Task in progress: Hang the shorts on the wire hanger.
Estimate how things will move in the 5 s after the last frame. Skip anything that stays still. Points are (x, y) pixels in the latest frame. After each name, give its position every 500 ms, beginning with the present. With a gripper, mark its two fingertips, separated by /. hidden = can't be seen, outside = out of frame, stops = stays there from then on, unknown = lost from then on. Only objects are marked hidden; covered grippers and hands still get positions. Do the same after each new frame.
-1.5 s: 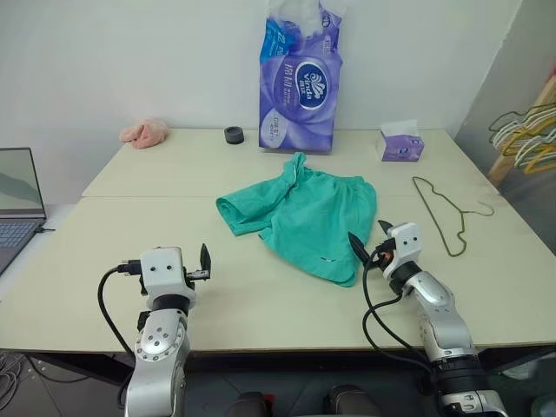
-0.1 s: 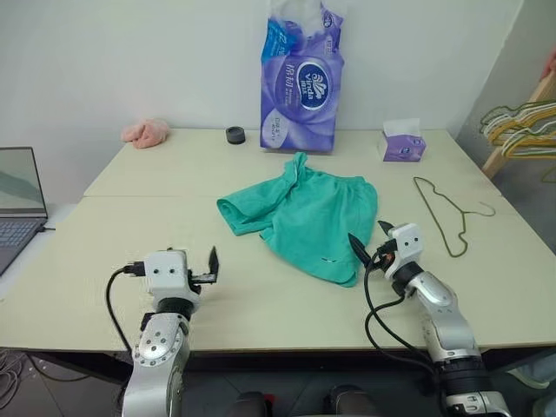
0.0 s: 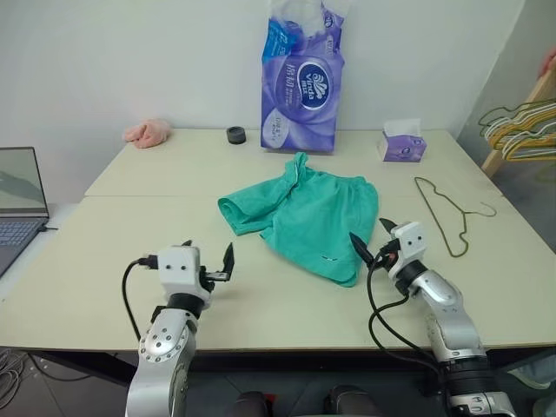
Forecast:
green shorts: (306, 217) (288, 216) (271, 215) (257, 215) (243, 216) (230, 213) (219, 212) (253, 184) (268, 245) (271, 266) (273, 280)
green wire hanger: (448, 215) (428, 207) (408, 200) (395, 195) (400, 196) (408, 197) (408, 197) (408, 197) (393, 193) (404, 196) (411, 197)
left gripper: (190, 240)/(232, 242) (239, 251)/(266, 254) (287, 263)/(301, 266) (302, 273)/(306, 275) (250, 268)/(253, 272) (217, 259)/(220, 263) (211, 261)/(215, 264) (264, 235)/(268, 238) (220, 322)/(223, 328) (211, 353)/(214, 358) (205, 371)/(209, 378)
right gripper: (349, 231)/(379, 218) (347, 252)/(370, 230) (345, 273)/(362, 241) (341, 276)/(355, 240) (324, 253)/(334, 218) (300, 228)/(304, 202) (284, 198)/(285, 194) (329, 135)/(330, 131) (340, 267)/(343, 263) (348, 304)/(351, 301) (352, 330)/(355, 326)

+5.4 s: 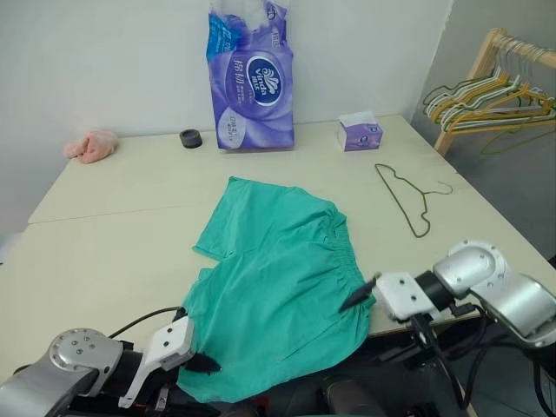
green shorts: (273, 289) (273, 289) (267, 292) stops
green wire hanger: (411, 197) (411, 197) (400, 194) (388, 192) (375, 190) (362, 188) (345, 170) (298, 179) (256, 201) (253, 202) (257, 209)
left gripper: (222, 368)/(207, 412) (242, 252)/(256, 284) (255, 212)/(274, 245) (258, 209)/(274, 245) (243, 199)/(264, 230) (228, 189)/(254, 216) (209, 173)/(237, 195) (204, 173)/(229, 194) (214, 220)/(228, 248) (220, 233)/(228, 252) (226, 247)/(231, 255)
right gripper: (375, 361)/(338, 311) (390, 236)/(405, 219) (401, 203)/(427, 198) (404, 211)/(416, 208) (400, 207)/(409, 203) (395, 202)/(402, 198) (385, 180)/(390, 176) (347, 178)/(350, 174) (317, 191)/(319, 187) (316, 188)/(317, 184) (320, 189)/(321, 184)

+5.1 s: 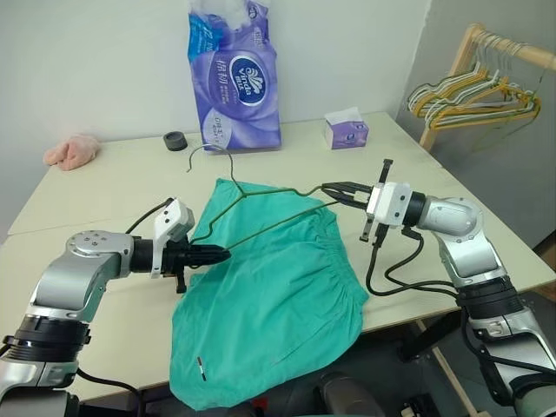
green wire hanger: (258, 211) (265, 215) (275, 237) (281, 246) (290, 244) (326, 228) (389, 235) (381, 250) (394, 261) (387, 270) (350, 258)
left gripper: (228, 250)/(231, 255) (230, 255)/(234, 259) (234, 266)/(236, 271) (239, 265)/(241, 272) (239, 251)/(244, 262) (205, 222)/(219, 238) (209, 232)/(222, 254) (209, 232)/(222, 253) (210, 236)/(223, 257) (213, 235)/(226, 256) (211, 222)/(227, 242)
right gripper: (321, 189)/(322, 184) (334, 238)/(338, 193) (330, 256)/(329, 223) (329, 263)/(327, 248) (335, 263)/(336, 258) (363, 263)/(365, 258) (411, 289)/(414, 286) (400, 305)/(403, 301) (420, 320)/(423, 315) (421, 334)/(424, 330) (370, 314)/(373, 310)

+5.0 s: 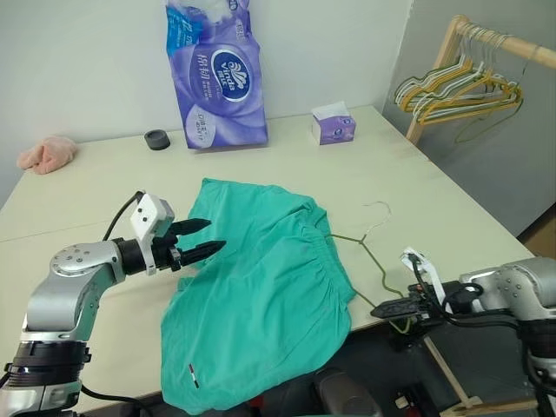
green wire hanger: (350, 258) (344, 225) (329, 221) (310, 220) (291, 226) (280, 232) (278, 230) (282, 229) (284, 220) (282, 217) (281, 208)
left gripper: (211, 222)/(227, 242) (210, 215)/(227, 234) (211, 207)/(228, 225) (225, 205)/(237, 231) (241, 203)/(246, 241) (236, 213)/(239, 254) (237, 245)/(241, 256) (241, 253)/(245, 256) (242, 250)/(245, 253) (240, 247)/(244, 251) (240, 242)/(244, 245)
right gripper: (370, 314)/(373, 310) (348, 268)/(351, 265) (338, 269)/(341, 266) (334, 263)/(337, 259) (330, 261)/(333, 257) (327, 260)/(329, 256) (329, 254)/(332, 249) (336, 268)/(334, 244) (353, 279)/(356, 246) (337, 288)/(349, 266) (336, 282)/(347, 274)

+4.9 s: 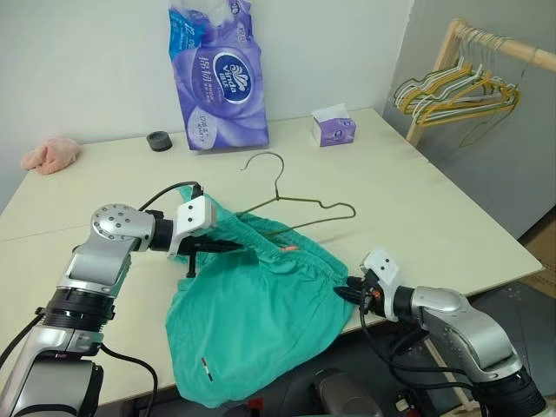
green shorts: (255, 294) (271, 290) (283, 288) (283, 288) (276, 287) (277, 288) (278, 289) (278, 290) (278, 290) (277, 287) (279, 286)
green wire hanger: (281, 213) (281, 190) (274, 223) (269, 233) (273, 240) (277, 244) (279, 247) (281, 249) (283, 252) (281, 241) (284, 239)
left gripper: (240, 244)/(243, 247) (242, 234)/(245, 237) (229, 262)/(233, 265) (221, 266)/(225, 269) (225, 265)/(229, 269) (230, 268)/(232, 272) (232, 270)/(235, 274) (234, 272)/(237, 275) (236, 273)/(239, 276) (214, 243)/(231, 266) (210, 234)/(222, 259)
right gripper: (333, 289)/(345, 280) (348, 253)/(354, 249) (364, 247)/(368, 242) (362, 248)/(366, 244) (334, 237)/(337, 232) (332, 256)/(336, 230) (330, 263)/(333, 237) (325, 265)/(328, 245) (320, 267)/(322, 253) (320, 263)/(323, 259) (326, 264)/(329, 261)

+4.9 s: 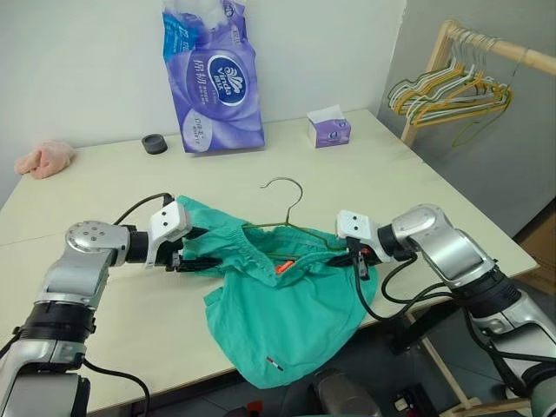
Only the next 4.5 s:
green shorts: (279, 286) (280, 285) (285, 288) (288, 286) (289, 282) (333, 278) (388, 274) (484, 262) (534, 208) (539, 189)
green wire hanger: (284, 239) (285, 239) (296, 243) (300, 239) (302, 230) (365, 226) (443, 224) hidden hidden hidden
left gripper: (208, 230)/(223, 262) (215, 248)/(219, 251) (215, 248)/(218, 252) (228, 248)/(231, 252) (207, 215)/(218, 230) (252, 211)/(263, 232) (317, 215)/(324, 243) (393, 188)/(403, 220) (423, 145)/(439, 176) (427, 130)/(444, 160)
right gripper: (326, 264)/(328, 261) (328, 265)/(331, 262) (339, 273)/(342, 269) (342, 272)/(345, 268) (341, 266)/(344, 263) (390, 274)/(393, 270) (451, 285)/(454, 281) outside outside outside

